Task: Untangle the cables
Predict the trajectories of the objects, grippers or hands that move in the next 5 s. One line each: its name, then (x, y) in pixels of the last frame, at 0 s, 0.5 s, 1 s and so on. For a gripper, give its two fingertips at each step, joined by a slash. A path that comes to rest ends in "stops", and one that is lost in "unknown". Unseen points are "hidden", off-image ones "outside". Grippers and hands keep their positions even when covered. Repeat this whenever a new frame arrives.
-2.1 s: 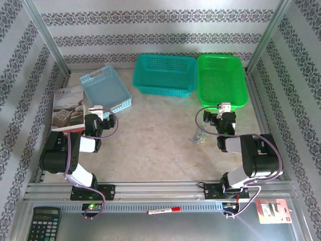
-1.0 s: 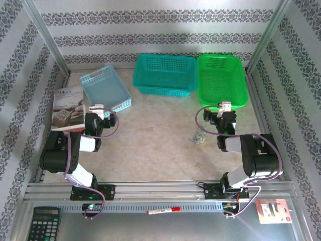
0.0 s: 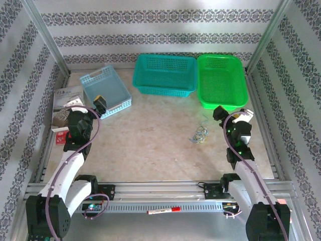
thin blue cable: (200, 132) (200, 132) (186, 132) (178, 130) (174, 129) (169, 130) (167, 130) (167, 129) (167, 129) (167, 127) (166, 124)
thin white cable: (200, 135) (200, 135) (185, 134) (177, 132) (173, 131) (168, 132) (165, 133) stops
thin yellow cable: (200, 138) (200, 138) (186, 135) (178, 133) (174, 133) (169, 133) (166, 134) (166, 134) (166, 134) (166, 133) (166, 131)
thin grey-blue cable: (198, 137) (198, 137) (184, 134) (176, 132) (172, 131) (167, 132) (164, 133) stops
robot's left gripper: (83, 103)/(99, 97) (117, 108)/(133, 106) (132, 112)/(148, 111) (127, 110)/(143, 106) (131, 110)/(147, 107) (134, 110)/(150, 108) (136, 111)/(152, 109) (137, 110)/(153, 108) (138, 111)/(154, 109) (139, 112)/(155, 111) (146, 121)/(162, 122)
robot's right gripper: (220, 106)/(234, 115) (200, 127)/(212, 135) (182, 128)/(195, 133) (163, 125)/(176, 127) (177, 119)/(190, 125) (160, 125)/(173, 128) (179, 114)/(193, 121) (181, 121)/(187, 127) (178, 120)/(184, 126) (178, 119)/(178, 119) (170, 112)/(170, 112)

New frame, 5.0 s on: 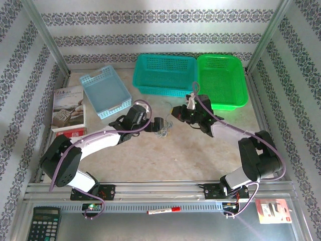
thin blue cable: (166, 124) (167, 124) (166, 125) (166, 125) (166, 125) (166, 124) (166, 122) (166, 117) (165, 109) (163, 114) (162, 115)
thin white cable: (164, 130) (167, 130) (166, 130) (166, 130) (166, 130) (166, 130) (165, 128) (165, 124) (165, 116) (162, 124) (162, 123)
thin yellow cable: (166, 132) (168, 131) (167, 131) (167, 131) (167, 131) (167, 130) (166, 129) (166, 124) (165, 116) (162, 124) (162, 123)
thin grey-blue cable: (164, 131) (165, 130) (165, 130) (165, 131) (165, 131) (165, 130) (164, 129) (164, 126) (164, 116) (163, 124) (162, 123)
robot's left gripper: (146, 121)/(161, 122) (146, 115)/(161, 114) (155, 110)/(165, 106) (159, 108)/(165, 104) (161, 107)/(165, 105) (165, 104)/(165, 104) (168, 100)/(168, 100) (171, 94)/(171, 94) (168, 82)/(168, 82) (165, 80)/(165, 80) (164, 87)/(164, 87)
robot's right gripper: (171, 112)/(171, 112) (171, 114)/(171, 114) (169, 116)/(169, 116) (169, 118)/(169, 118) (169, 117)/(169, 117) (168, 117)/(168, 117) (166, 117)/(172, 116) (164, 119)/(170, 119) (167, 122)/(173, 123) (168, 123)/(175, 123) (169, 122)/(177, 122)

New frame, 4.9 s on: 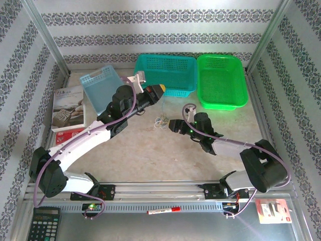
thin blue cable: (162, 115) (163, 115) (163, 115) (163, 114) (165, 111) (168, 104) (162, 94) (151, 84) (146, 80) (142, 76) (142, 73)
thin white cable: (161, 123) (164, 126) (163, 124) (163, 122) (164, 125) (167, 129) stops
thin yellow cable: (162, 123) (164, 126) (164, 123) (164, 121) (165, 124) (168, 129) (169, 130) (170, 130) (169, 128) stops
thin grey-blue cable: (162, 123) (162, 124) (162, 121) (162, 118) (163, 121) (166, 126) (167, 128) stops
robot's left gripper: (164, 87)/(164, 87) (166, 90)/(166, 90) (166, 92)/(166, 92) (167, 93)/(167, 93) (168, 85)/(168, 85) (167, 67)/(167, 67) (154, 44)/(154, 44) (129, 22)/(129, 22) (116, 7)/(116, 7) (121, 4)/(121, 4) outside
robot's right gripper: (169, 122)/(177, 122) (167, 124)/(175, 123) (165, 127)/(172, 127) (165, 124)/(165, 124) (168, 126)/(168, 126) (171, 132)/(171, 132) (172, 133)/(172, 133) (173, 133)/(173, 133) (172, 129)/(172, 129) (171, 130)/(177, 130) (168, 121)/(177, 121)

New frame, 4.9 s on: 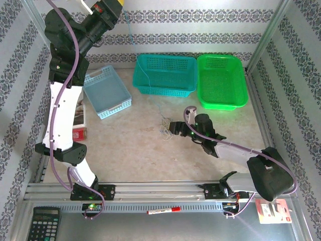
thin blue cable: (142, 73) (144, 71) (130, 63) (114, 60) (104, 61) (105, 71) (106, 89) (105, 97) stops
robot's left gripper: outside outside outside outside outside outside (99, 43)/(99, 43) (101, 65)/(101, 65) (98, 74)/(111, 73) (95, 67)/(111, 65) (90, 73)/(102, 71)
robot's right gripper: (169, 124)/(178, 124) (164, 123)/(171, 123) (166, 127)/(172, 127) (166, 127)/(173, 127) (167, 121)/(176, 121) (175, 119)/(184, 119) (180, 122)/(189, 122) (182, 125)/(191, 125) stops

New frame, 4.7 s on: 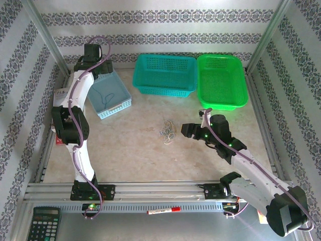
robot's left gripper: (92, 68)/(107, 66) (93, 78)/(102, 77) (89, 79)/(98, 79) (90, 81)/(96, 80) (90, 80)/(95, 79) (90, 80)/(90, 80) (92, 77)/(92, 77) (95, 70)/(95, 70) (102, 95)/(102, 95) (101, 97)/(106, 96) (95, 82)/(108, 78)
robot's right gripper: (181, 126)/(191, 126) (180, 127)/(189, 127) (178, 123)/(187, 123) stops

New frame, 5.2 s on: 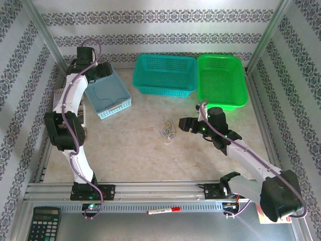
thin white cable: (169, 135) (169, 135) (169, 135) (169, 135) (169, 135) (169, 135) (168, 134) (168, 131) (171, 126) (176, 119) (172, 114)
thin yellow cable: (170, 130) (170, 130) (170, 130) (170, 130) (170, 130) (170, 130) (169, 129) (170, 129) (173, 128) (178, 126) (172, 126)
thin grey-blue cable: (167, 131) (167, 131) (167, 131) (167, 131) (167, 131) (167, 131) (167, 131) (169, 132) (173, 131) (178, 125) (171, 125)
robot's left gripper: (96, 74)/(109, 70) (125, 97)/(138, 94) (144, 114)/(158, 111) (141, 110)/(155, 106) (139, 109)/(153, 104) (141, 110)/(154, 105) (146, 112)/(159, 108) (150, 116)/(163, 115) (155, 115)/(167, 117) (157, 123)/(169, 127) (160, 122)/(172, 127)
robot's right gripper: (179, 121)/(187, 121) (178, 125)/(187, 126) (182, 130)/(191, 132) (180, 120)/(190, 122) (177, 121)/(185, 122) (180, 122)/(180, 122) (180, 107)/(180, 107) (177, 95)/(178, 95) (177, 86)/(177, 86) (177, 77)/(177, 77) (173, 70)/(173, 70)

